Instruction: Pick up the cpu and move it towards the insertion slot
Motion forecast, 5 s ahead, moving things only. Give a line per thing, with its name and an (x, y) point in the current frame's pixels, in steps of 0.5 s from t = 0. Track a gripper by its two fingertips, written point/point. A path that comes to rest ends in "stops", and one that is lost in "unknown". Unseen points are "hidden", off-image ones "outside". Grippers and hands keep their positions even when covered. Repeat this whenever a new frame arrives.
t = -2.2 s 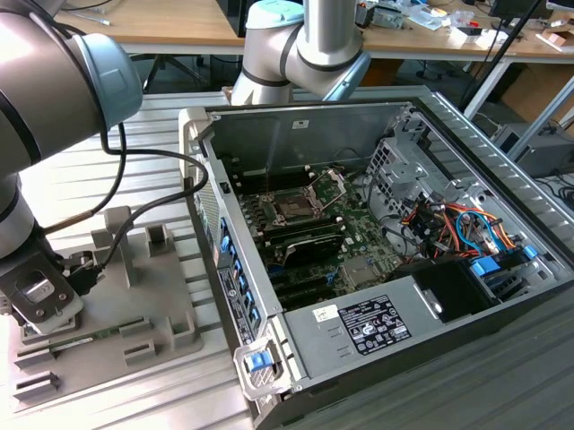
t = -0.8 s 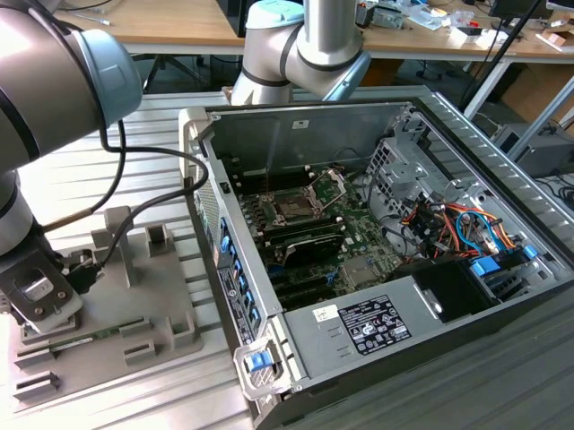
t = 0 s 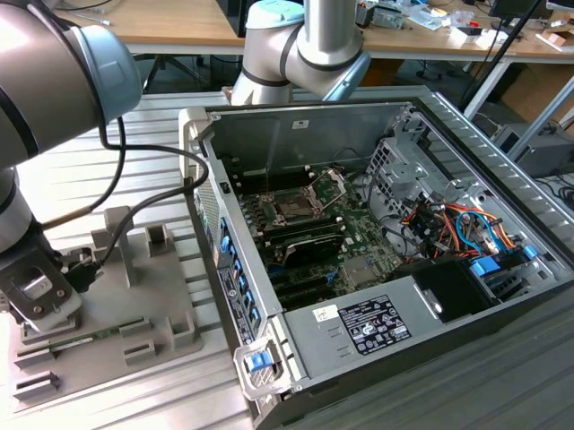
gripper: (71, 304)/(30, 314) (70, 303)/(29, 313) (70, 302)/(29, 312) (69, 301)/(28, 311) (68, 300)/(27, 310) (68, 298)/(26, 309) (67, 298)/(25, 308) (66, 297)/(24, 307) (66, 296)/(23, 306) stops

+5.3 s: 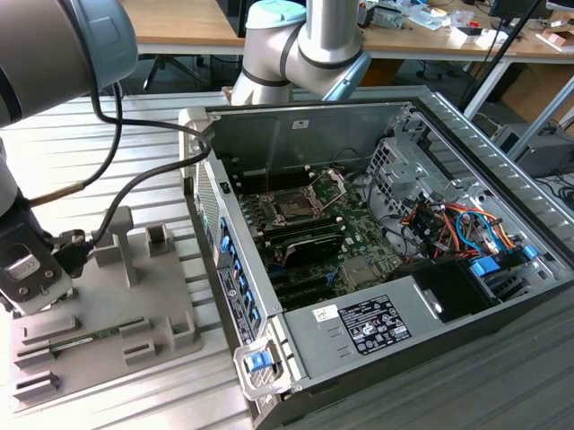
silver square CPU chip: hidden hidden (35, 298) (34, 296) (33, 295) (32, 294) (31, 293) (30, 291) (29, 290) stops
gripper: (63, 292)/(20, 302) (63, 290)/(19, 301) (62, 289)/(18, 300) (61, 288)/(17, 299) (60, 287)/(16, 297) (60, 286)/(15, 296) (59, 285)/(14, 295) (58, 284)/(13, 294) (57, 282)/(12, 293) stops

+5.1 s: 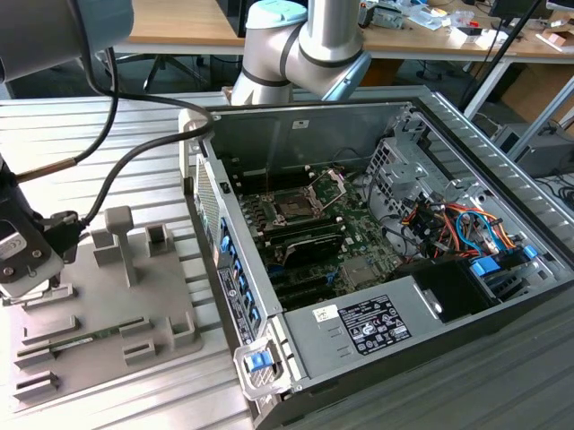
silver square CPU chip: (28, 287) (27, 285) (25, 283) (25, 282) (24, 281) (23, 280) (21, 278) (20, 277) (19, 275) stops
gripper: (56, 280)/(10, 290) (55, 278)/(9, 289) (54, 277)/(7, 287) (53, 276)/(6, 286) (53, 274)/(5, 285) (52, 273)/(4, 283) (51, 272)/(3, 282) (50, 270)/(2, 281) (49, 269)/(1, 279) stops

